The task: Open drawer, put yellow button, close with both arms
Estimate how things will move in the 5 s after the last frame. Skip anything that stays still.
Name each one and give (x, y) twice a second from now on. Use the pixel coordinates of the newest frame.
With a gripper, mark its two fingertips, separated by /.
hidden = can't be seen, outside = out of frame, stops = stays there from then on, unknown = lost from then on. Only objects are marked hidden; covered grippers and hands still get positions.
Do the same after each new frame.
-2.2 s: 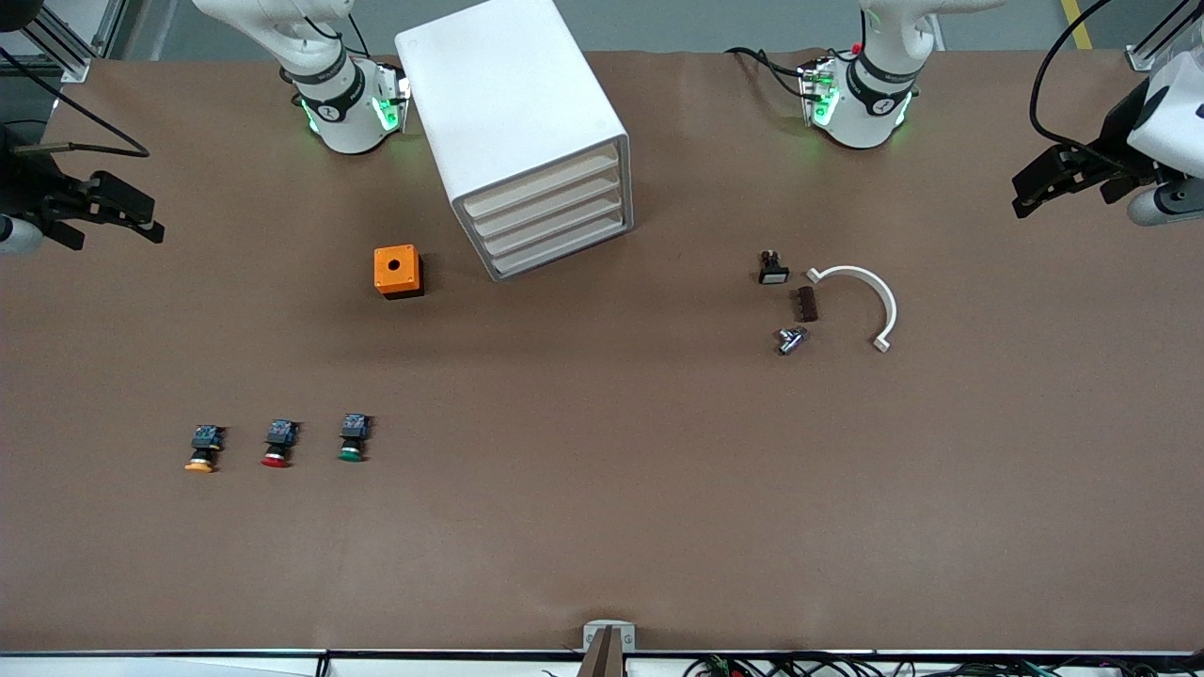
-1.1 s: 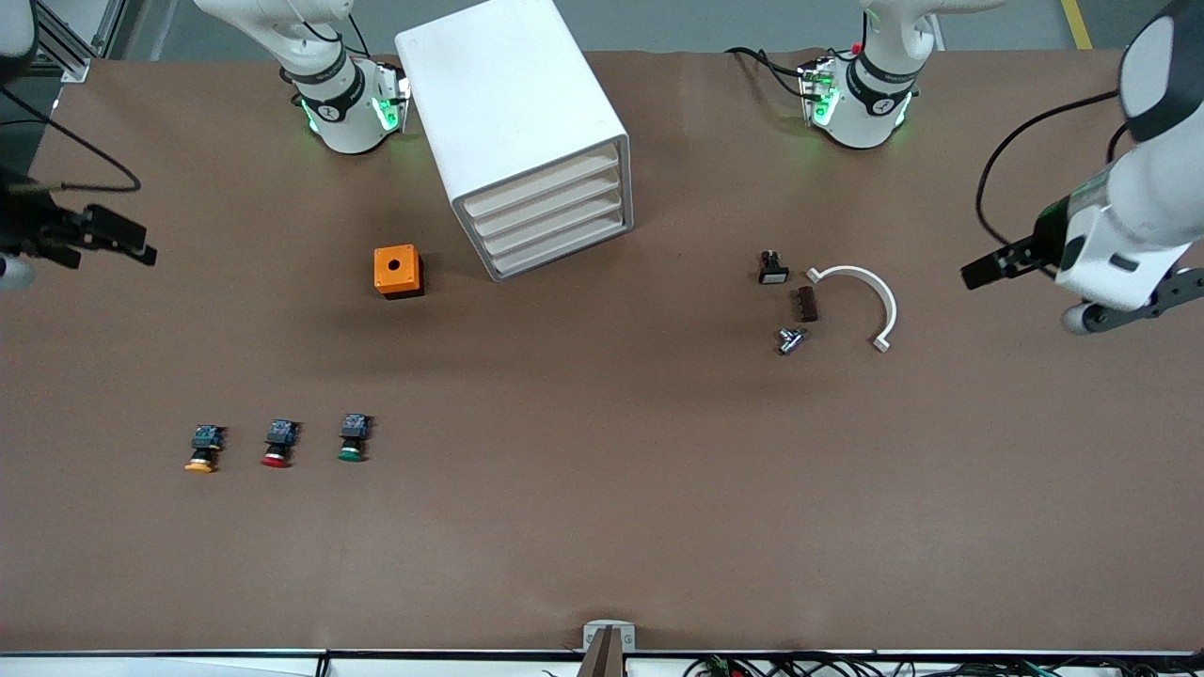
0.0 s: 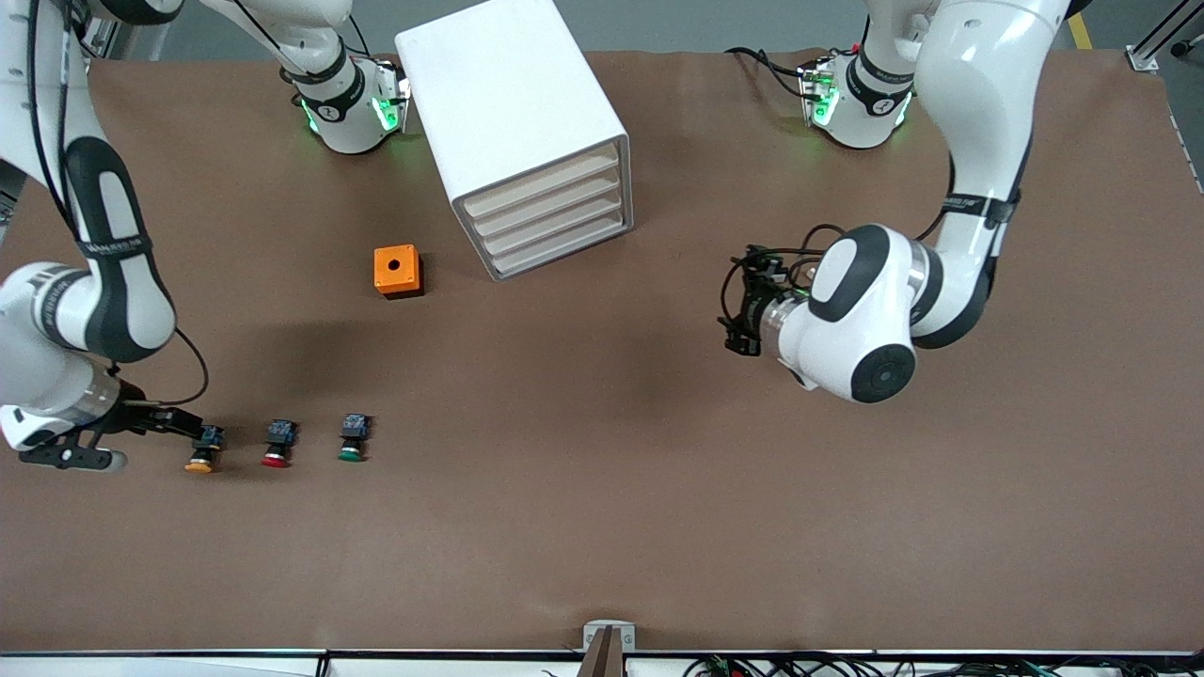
yellow push button: (203, 448) (203, 448) (206, 445) (208, 443) (212, 403) (283, 314) (440, 252) (524, 237) (560, 249) stops
white drawer: (521, 128) (521, 128) (521, 128) (521, 128) (522, 130) (534, 163) (555, 220) stops
robot's left gripper: (725, 317)/(738, 262) (651, 281)/(648, 236) (590, 226)/(583, 196) (564, 202)/(558, 178) (554, 185)/(552, 178) (571, 223)/(569, 218) (590, 281)/(586, 270) (634, 347)/(627, 305) (702, 402)/(705, 347) (737, 395)/(757, 342) (701, 366)/(745, 331)
robot's right gripper: (143, 428)/(195, 433) (168, 444)/(218, 449) (176, 441)/(222, 446) (196, 442)/(217, 444) (203, 393)/(223, 401) (281, 299)/(299, 315) (445, 234)/(460, 255) (535, 216)/(547, 236) (562, 234)/(575, 260) (477, 258)/(520, 297) (259, 319)/(323, 333)

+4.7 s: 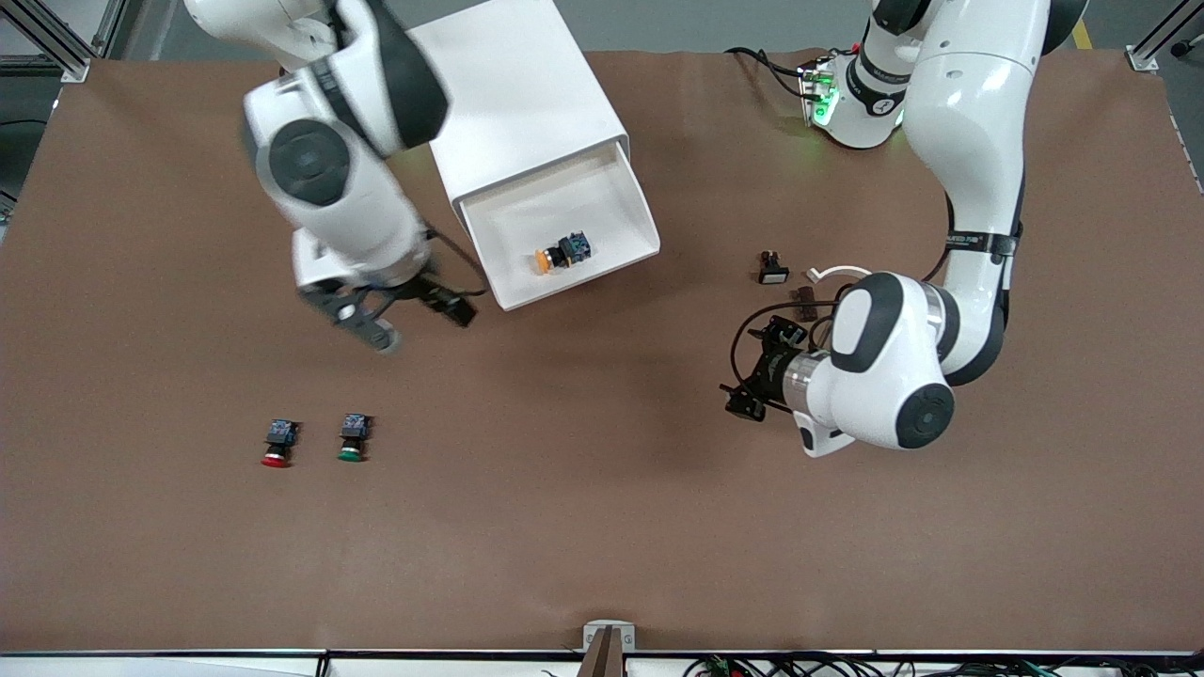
yellow push button: (563, 252) (563, 252) (563, 252) (545, 211) (534, 184) stops
white drawer: (555, 220) (555, 220) (555, 220) (538, 175) (527, 145) stops
robot's left gripper: (725, 386)/(751, 336) (680, 359)/(729, 330) (581, 323)/(634, 309) (550, 267)/(603, 257) (533, 227)/(584, 213) (573, 280)/(621, 257) (709, 367)/(756, 330) (871, 361)/(931, 328) (1028, 290)/(1102, 265) (1069, 235)/(1143, 213) (1045, 229)/(1120, 211)
robot's right gripper: (409, 283)/(460, 317) (205, 321)/(271, 328) (94, 298)/(165, 295) (85, 293)/(156, 292) (80, 288)/(153, 287) (54, 252)/(131, 250) (62, 235)/(138, 233) (55, 234)/(132, 232) (46, 227)/(125, 225) stops

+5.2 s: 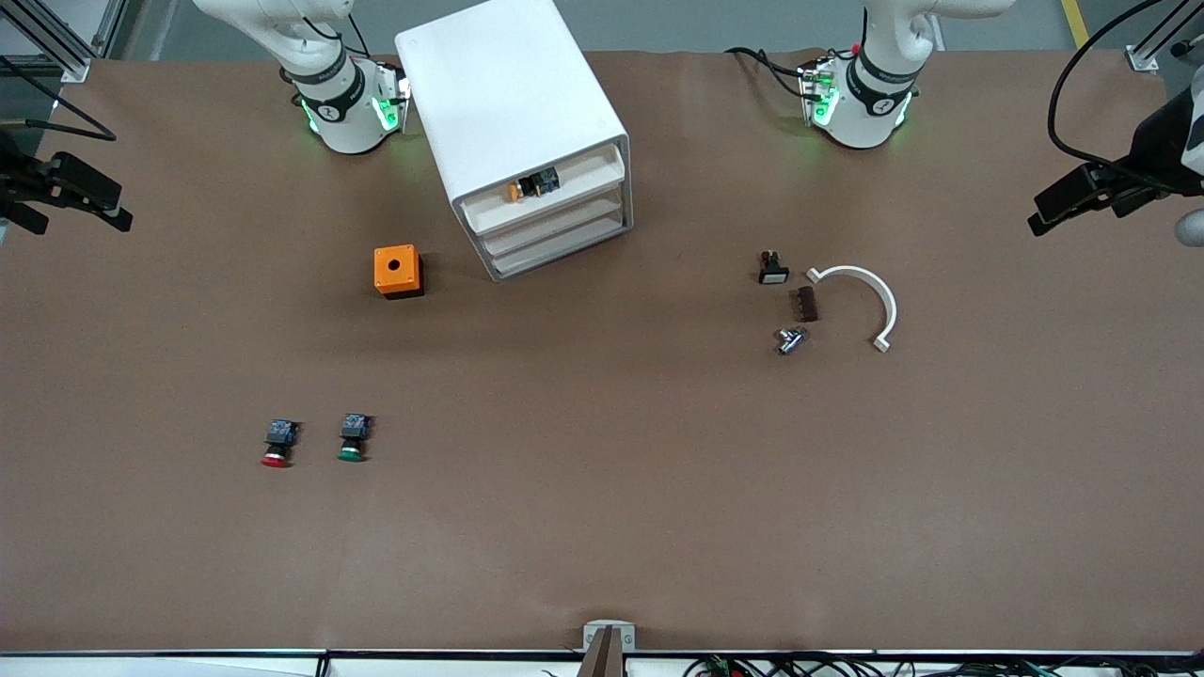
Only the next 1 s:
robot's left gripper: (1035, 229)/(1111, 212) (1033, 232)/(1112, 224) (1018, 211)/(1099, 205)

